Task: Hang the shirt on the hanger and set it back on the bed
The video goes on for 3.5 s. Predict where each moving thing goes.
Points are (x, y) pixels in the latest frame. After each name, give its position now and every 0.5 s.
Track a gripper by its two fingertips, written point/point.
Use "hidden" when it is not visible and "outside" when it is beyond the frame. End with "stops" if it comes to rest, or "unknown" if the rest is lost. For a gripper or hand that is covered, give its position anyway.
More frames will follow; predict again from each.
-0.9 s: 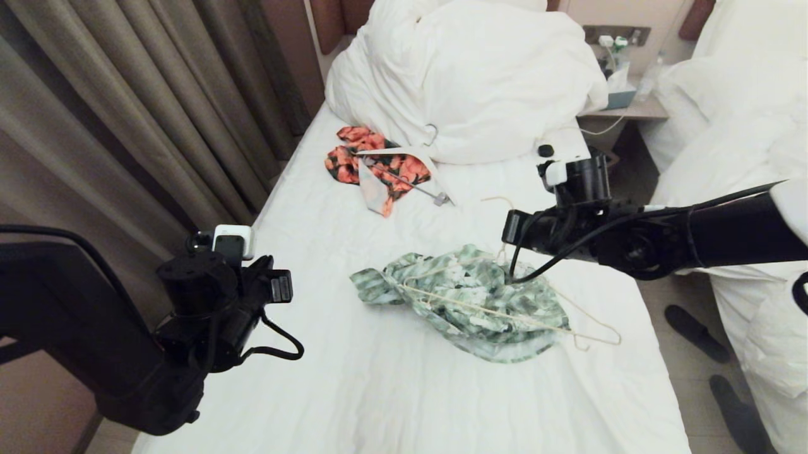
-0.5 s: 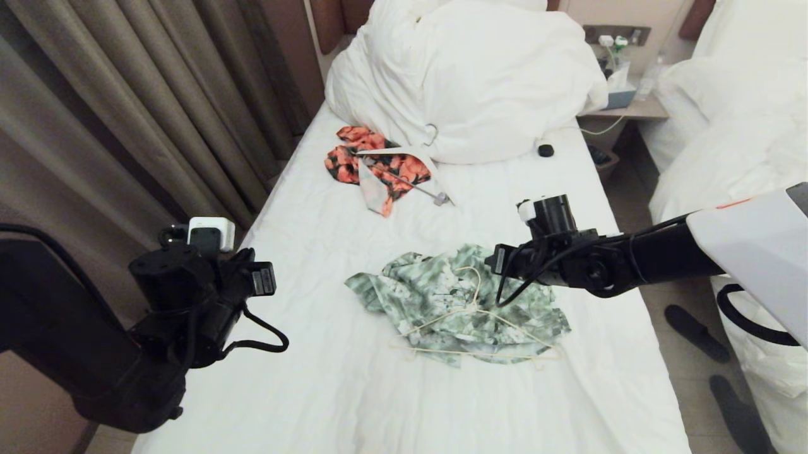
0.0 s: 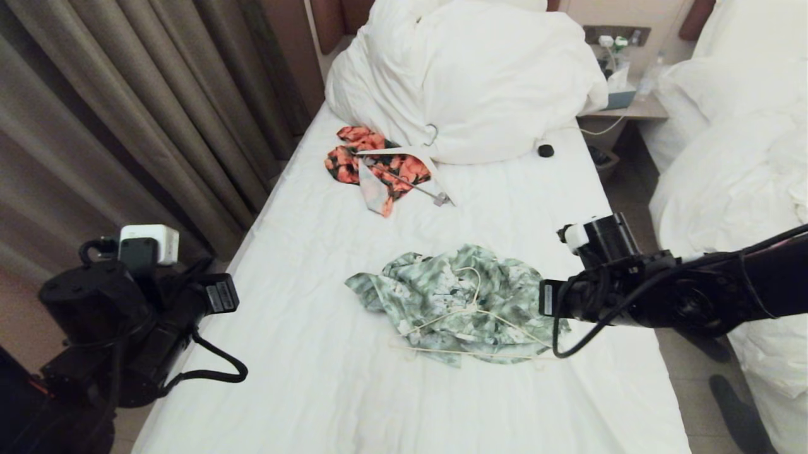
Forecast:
robot's left gripper: (206, 264)/(208, 264) (123, 271)/(125, 271) outside outside outside outside outside outside
robot's right gripper: (542, 300)/(544, 301) (641, 308)/(642, 308) outside outside outside outside outside outside

